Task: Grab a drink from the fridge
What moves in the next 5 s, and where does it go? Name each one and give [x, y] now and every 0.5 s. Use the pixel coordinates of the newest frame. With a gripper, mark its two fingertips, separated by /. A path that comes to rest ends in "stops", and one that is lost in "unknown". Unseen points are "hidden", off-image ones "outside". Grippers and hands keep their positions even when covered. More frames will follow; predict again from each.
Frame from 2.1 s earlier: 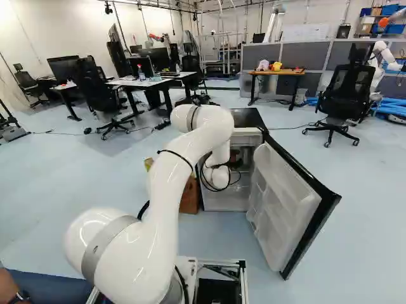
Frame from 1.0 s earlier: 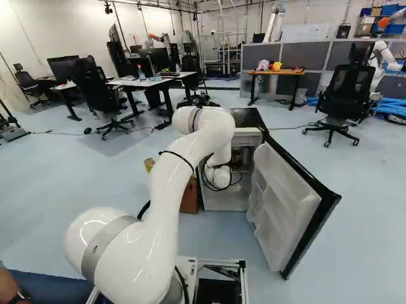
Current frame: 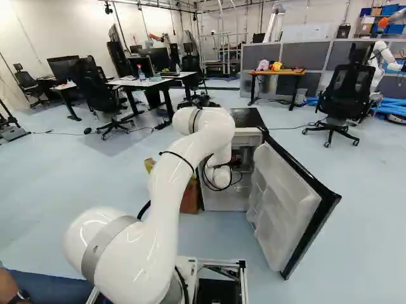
red drink can: [232, 157] [232, 157] [232, 157] [232, 157] [231, 157] [231, 158] [230, 159] [228, 160] [225, 162] [224, 164] [222, 164]
robot gripper: [223, 157]/[240, 158] [224, 157]/[239, 157] [225, 156]/[239, 157] [225, 156]/[238, 156] [225, 156]/[237, 157] [225, 157]/[236, 158] [224, 158]/[235, 159] [222, 160]/[233, 161] [220, 162]/[231, 163] [218, 164]/[229, 164] [216, 164]/[228, 165]

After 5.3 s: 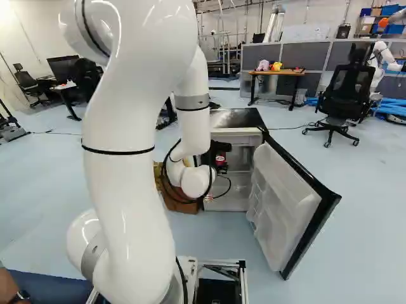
red drink can: [221, 165] [220, 160] [219, 156] [218, 152] [218, 149] [217, 146] [217, 143] [218, 139] [219, 133] [219, 127] [218, 122]
robot gripper: [214, 165]/[227, 165] [213, 160]/[226, 161] [212, 156]/[226, 157] [211, 152]/[225, 153] [211, 149]/[225, 150] [211, 146]/[225, 147] [211, 143]/[225, 144] [211, 138]/[225, 139] [212, 132]/[226, 132] [212, 125]/[226, 126] [212, 120]/[225, 120]

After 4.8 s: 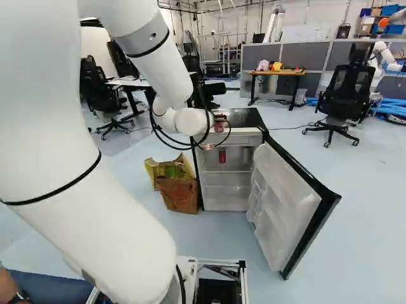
red drink can: [219, 123] [218, 119] [216, 117] [215, 115] [214, 113] stops
robot gripper: [213, 122]/[225, 122] [211, 117]/[224, 117] [210, 113]/[222, 114] [209, 111]/[221, 112] [209, 110]/[220, 111] [208, 110]/[220, 111] [208, 110]/[219, 110] [208, 110]/[219, 110] [208, 109]/[219, 110] [207, 109]/[221, 110] [206, 109]/[224, 111]

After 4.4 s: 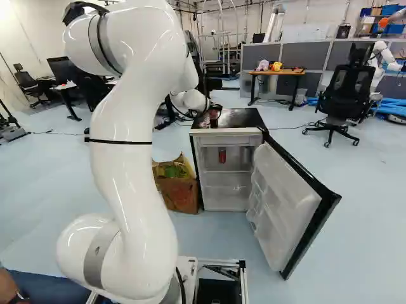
robot gripper: [207, 109]/[221, 110] [206, 109]/[223, 111] [205, 109]/[226, 112] [210, 109]/[232, 112] [216, 109]/[240, 113] [223, 109]/[247, 114] [230, 112]/[257, 118] [238, 118]/[266, 125] [246, 124]/[276, 134] [254, 128]/[286, 141] [263, 131]/[297, 146]

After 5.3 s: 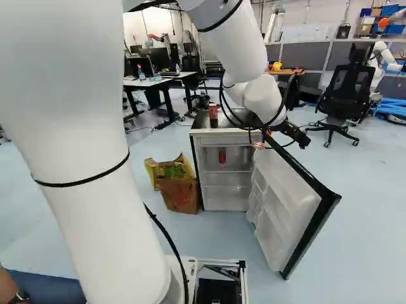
robot gripper: [268, 132]/[303, 148] [278, 134]/[312, 150] [285, 135]/[318, 153] [291, 136]/[321, 155] [295, 138]/[324, 160] [299, 141]/[326, 165] [303, 146]/[328, 170] [305, 149]/[330, 174] [303, 151]/[328, 176] [299, 153]/[325, 179] [294, 156]/[320, 182]

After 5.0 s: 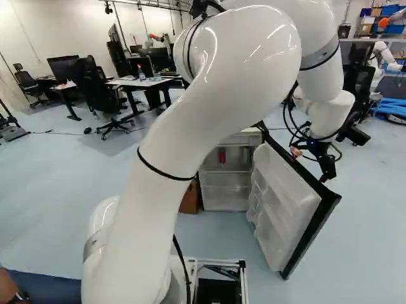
black fridge door with white shelves: [288, 204] [279, 204] [270, 205] [260, 204] [249, 203] [241, 201] [237, 199] [234, 195] [231, 191] [228, 184] [228, 178]
robot gripper: [294, 156]/[320, 182] [288, 159]/[313, 186] [282, 162]/[306, 189] [274, 164]/[297, 192] [265, 167]/[287, 194] [255, 169]/[278, 196] [247, 171]/[270, 196] [236, 173]/[260, 196] [226, 175]/[251, 196] [218, 174]/[244, 191] [210, 173]/[238, 186]

